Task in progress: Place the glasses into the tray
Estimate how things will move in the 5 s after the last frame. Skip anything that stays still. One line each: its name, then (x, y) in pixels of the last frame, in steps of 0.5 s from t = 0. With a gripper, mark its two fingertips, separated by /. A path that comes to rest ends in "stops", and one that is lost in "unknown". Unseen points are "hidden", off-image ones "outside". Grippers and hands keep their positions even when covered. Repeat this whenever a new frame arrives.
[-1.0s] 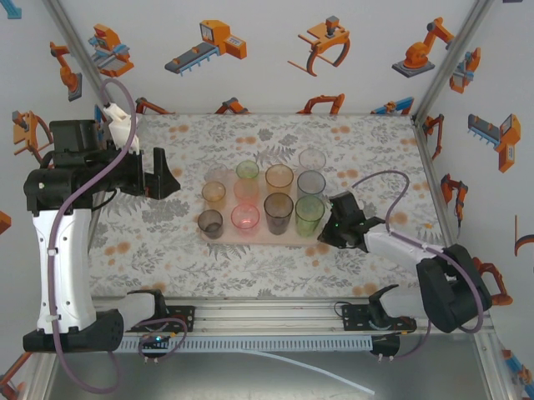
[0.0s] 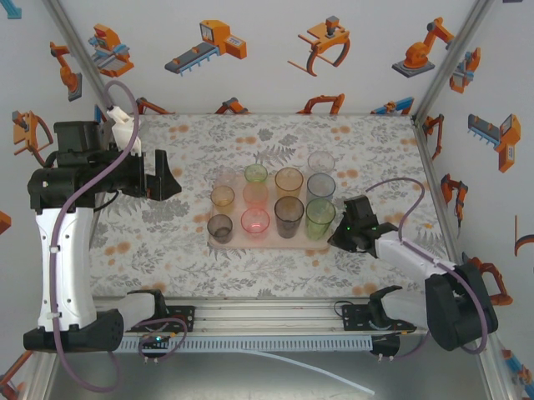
robot's left gripper: (148, 165)/(177, 171) (148, 168)/(178, 174) (148, 168)/(178, 175) (148, 168)/(177, 174) (146, 172)/(176, 175) (142, 177)/(171, 173) (131, 174)/(159, 167) (133, 177)/(160, 170) (139, 185)/(165, 178) (146, 192)/(172, 187) (146, 188)/(173, 184)
robot's right gripper: (339, 231)/(340, 231) (341, 232)/(343, 233) (340, 232)/(345, 235) (344, 231)/(350, 234) (350, 224)/(357, 229) (356, 207)/(369, 214) (357, 205)/(380, 215) (353, 201)/(384, 211) (361, 204)/(393, 213) (363, 208)/(395, 217) (362, 199)/(395, 205)

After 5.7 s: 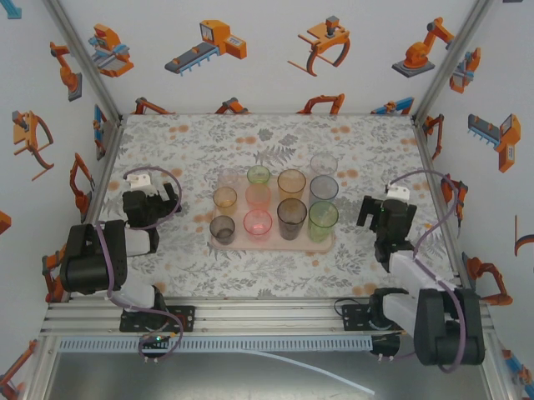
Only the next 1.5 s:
robot's right gripper: (372, 202)/(402, 210) (371, 192)/(398, 200) (364, 186)/(391, 191) (364, 187)/(391, 192)

